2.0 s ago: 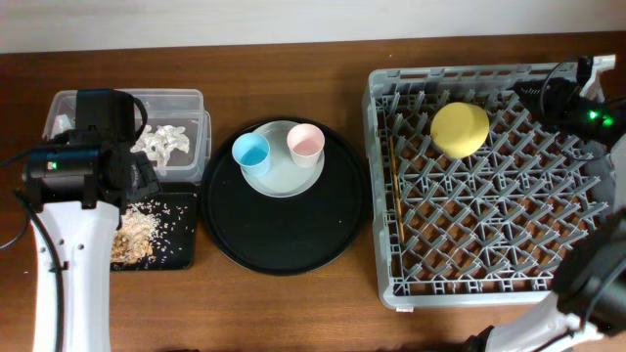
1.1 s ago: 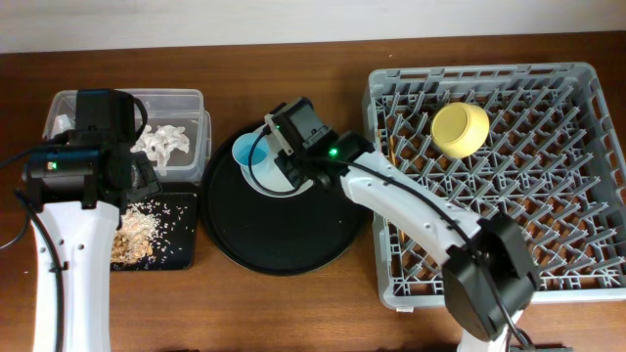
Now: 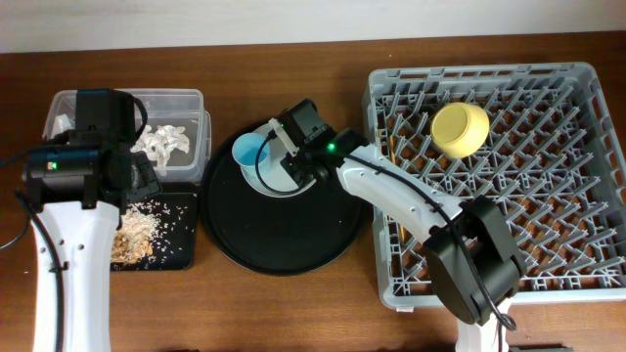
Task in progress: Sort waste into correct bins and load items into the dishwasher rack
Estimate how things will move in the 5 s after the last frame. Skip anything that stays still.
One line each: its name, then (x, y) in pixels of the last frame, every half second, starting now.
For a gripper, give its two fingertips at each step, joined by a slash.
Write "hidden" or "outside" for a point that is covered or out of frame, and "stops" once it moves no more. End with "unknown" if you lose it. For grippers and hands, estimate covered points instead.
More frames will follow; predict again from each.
pink cup: hidden hidden (366, 89) (374, 92) (388, 98) (400, 123) hidden hidden hidden hidden hidden
robot's right gripper: (299, 159)/(302, 156) (300, 158)/(301, 158) (313, 110)/(313, 110) (381, 104)/(381, 104) (394, 123)/(394, 123) (397, 142)/(398, 142) (395, 157)/(408, 155) (376, 173)/(391, 172) (376, 183)/(382, 183) (374, 186)/(381, 186) (379, 190)/(379, 190)

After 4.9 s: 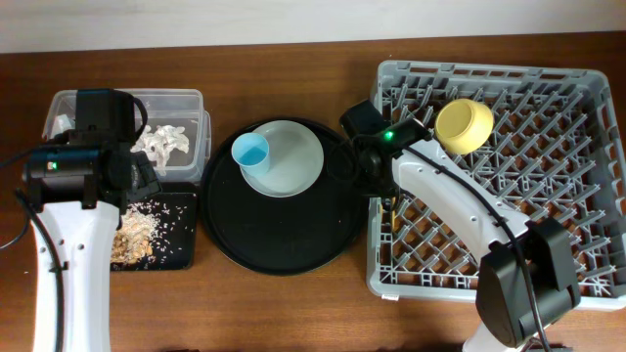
blue cup: (251, 154) (251, 154) (251, 154) (251, 154) (251, 154) hidden hidden (335, 149) (380, 191) (386, 207) (390, 206)
robot's right gripper: (378, 188)/(379, 188) (379, 196)/(380, 196) (370, 200)/(386, 197) (276, 158)/(291, 152) (257, 155)/(273, 147) (232, 165)/(243, 154) (242, 171)/(246, 166) (282, 145)/(283, 145) (381, 183)/(382, 183) (406, 196)/(406, 197) (408, 197)/(409, 197)

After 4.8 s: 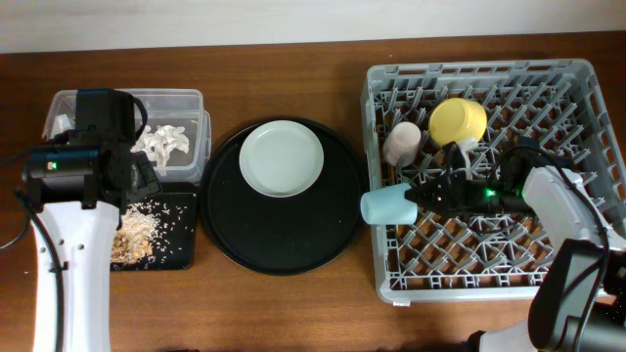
light grey plate: (282, 158) (280, 158) (279, 157) (279, 157) (279, 157) (279, 157) (279, 157) (279, 157) (279, 157) (280, 158) (369, 160)
robot's right gripper: (407, 196)/(407, 197) (410, 197)/(411, 198) (435, 210)/(449, 218) (380, 196)/(430, 189) (335, 226)/(382, 210) (335, 226)/(381, 210) (335, 226)/(381, 211) (306, 168)/(353, 170) (316, 147)/(335, 150) (319, 159)/(322, 160) (360, 131)/(361, 131)

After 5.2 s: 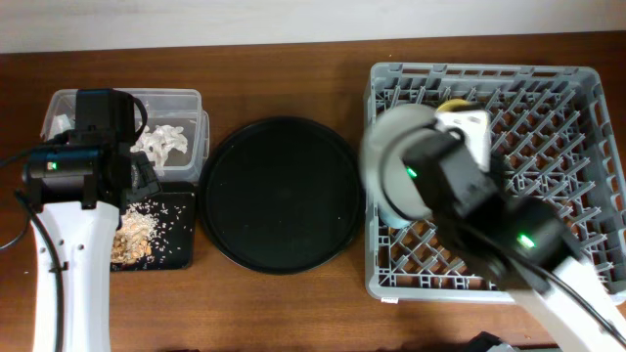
light grey plate: (407, 161) (467, 156) (456, 172) stops
robot's right gripper: (464, 154)/(464, 154) (511, 149)/(511, 149) (470, 156)/(486, 148) (392, 130)/(415, 126) (354, 165)/(369, 164) (376, 173)/(376, 173) (378, 178)/(379, 178) (349, 106)/(404, 102) (410, 82)/(477, 85) (526, 222)/(583, 233) (453, 208)/(498, 218)

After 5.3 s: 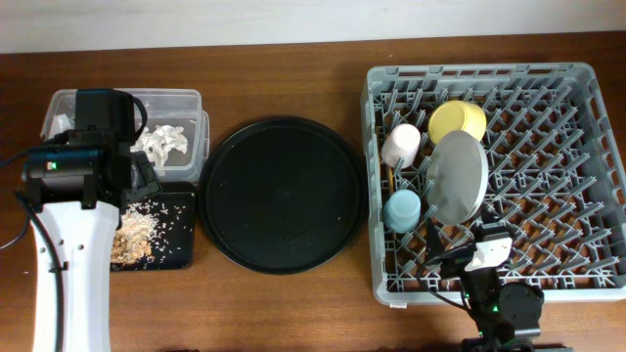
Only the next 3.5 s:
robot's left gripper: (69, 205)/(132, 183) (69, 205)/(132, 183) (42, 231)/(115, 197) (66, 262)/(132, 234) (170, 216)/(216, 210) (163, 223)/(217, 224) stops

